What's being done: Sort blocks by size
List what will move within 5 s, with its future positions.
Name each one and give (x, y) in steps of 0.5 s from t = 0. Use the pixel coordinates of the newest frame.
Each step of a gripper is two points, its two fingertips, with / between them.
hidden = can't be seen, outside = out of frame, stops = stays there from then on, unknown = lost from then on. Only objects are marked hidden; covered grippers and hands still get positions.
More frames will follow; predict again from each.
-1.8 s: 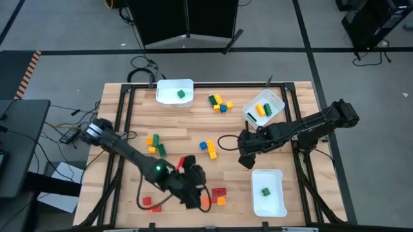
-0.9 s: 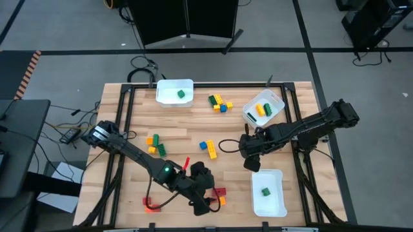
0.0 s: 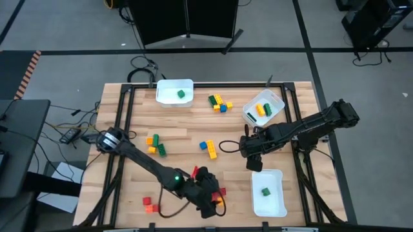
small orange block: hidden hidden hidden hidden hidden (225, 193) (255, 171) (262, 178) (259, 184) stops
robot's left gripper: (217, 184)/(221, 201) (210, 189)/(214, 205) (206, 193)/(210, 210) (205, 193)/(208, 205) (205, 191)/(207, 198) (222, 184)/(225, 191) (256, 168)/(257, 175) (264, 176)/(266, 182) (264, 172)/(267, 188) (263, 170)/(265, 187) (241, 153)/(245, 171)
robot's right gripper: (249, 157)/(251, 148) (249, 157)/(250, 148) (247, 158)/(249, 148) (247, 158)/(249, 148) (253, 157)/(255, 147) (263, 149)/(265, 139) (273, 136)/(276, 127) (273, 134)/(276, 125) (273, 134)/(276, 125) (273, 134)/(276, 125) (269, 133)/(272, 125)

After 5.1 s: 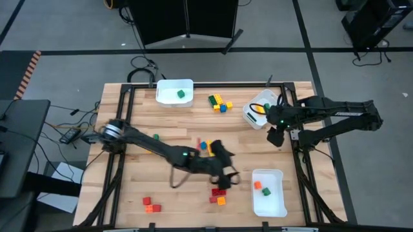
robot's left gripper: (234, 153)/(239, 171) (193, 145)/(196, 160) (164, 136)/(166, 150) (154, 128)/(157, 142) (153, 126)/(157, 139) (151, 121)/(157, 133) stops
robot's right gripper: (268, 133)/(272, 125) (250, 137)/(254, 129) (226, 127)/(232, 122) (213, 107)/(219, 101) (226, 109)/(230, 102) (226, 102)/(232, 98) (227, 104)/(234, 101) (225, 105)/(233, 102) (225, 104)/(232, 101) (225, 105)/(232, 103) (228, 108)/(235, 105)

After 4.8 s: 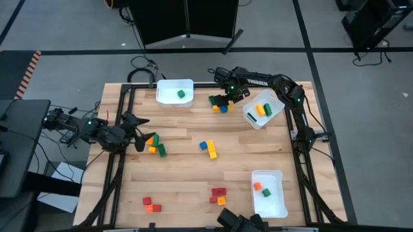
small yellow block: (230, 106) (231, 106) (232, 106) (230, 102) hidden hidden hidden hidden (183, 100) stops
robot's right gripper: (226, 107)/(233, 104) (228, 108)/(235, 105) (229, 107)/(234, 105) (226, 104)/(230, 101) (209, 83)/(213, 81) (188, 82)/(192, 79) (180, 97)/(184, 94) (180, 95)/(183, 91) (183, 93)/(188, 89) (204, 91)/(210, 86) (218, 103)/(223, 97)

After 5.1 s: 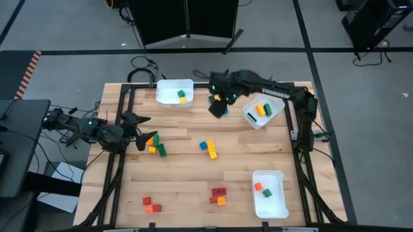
long green block: (156, 140) (156, 140) (156, 140) (156, 140) (156, 140) (156, 140) (156, 140) (156, 140) (157, 138) (164, 134) (178, 122)
robot's left gripper: (151, 119)/(158, 132) (152, 118)/(159, 130) (153, 117)/(159, 129) (156, 120)/(166, 127) (151, 124)/(163, 130) (150, 132)/(162, 138) (152, 136)/(163, 142) (155, 136)/(162, 141) (160, 133)/(164, 135) (165, 130)/(169, 132) (181, 116)/(185, 118)
robot's right gripper: (218, 108)/(224, 102) (227, 132)/(232, 127) (244, 144)/(249, 139) (255, 149)/(260, 144) (255, 149)/(260, 144) (254, 148)/(259, 143) (253, 148)/(258, 143) (252, 149)/(257, 143) (252, 149)/(257, 143) (253, 149)/(257, 143) (258, 151)/(263, 145)

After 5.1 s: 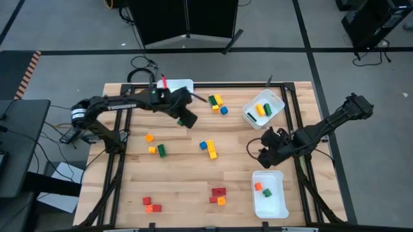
long green block: (181, 120) (218, 109) (255, 104) (256, 107) (256, 107) hidden (252, 109) stops
robot's left gripper: (186, 113)/(189, 116) (224, 103)/(227, 106) (260, 101)/(262, 104) (259, 107)/(262, 110) (258, 102)/(261, 106) (260, 96)/(264, 101) (249, 93)/(252, 100) (229, 107)/(231, 115) (189, 120)/(192, 127) (170, 129)/(172, 136) (165, 132)/(167, 139)
robot's right gripper: (259, 151)/(264, 145) (260, 152)/(265, 145) (257, 152)/(262, 146) (257, 153)/(262, 147) (257, 153)/(262, 148) (257, 153)/(262, 147) (256, 151)/(261, 145) (253, 151)/(257, 145) (249, 151)/(253, 146) (246, 148)/(253, 140) (241, 145)/(248, 138)

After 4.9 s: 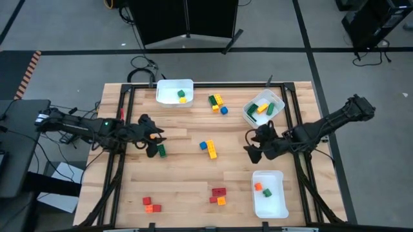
robot's left gripper: (164, 131)/(167, 138) (166, 134)/(167, 142) (164, 140)/(164, 148) stops
robot's right gripper: (243, 147)/(251, 139) (221, 141)/(227, 133) (213, 149)/(222, 142) (213, 151)/(223, 146) (212, 151)/(222, 146) (210, 157)/(219, 152) (211, 159)/(220, 154) (212, 159)/(217, 157) (220, 151)/(225, 148) (223, 114)/(228, 111) (191, 84)/(195, 81)

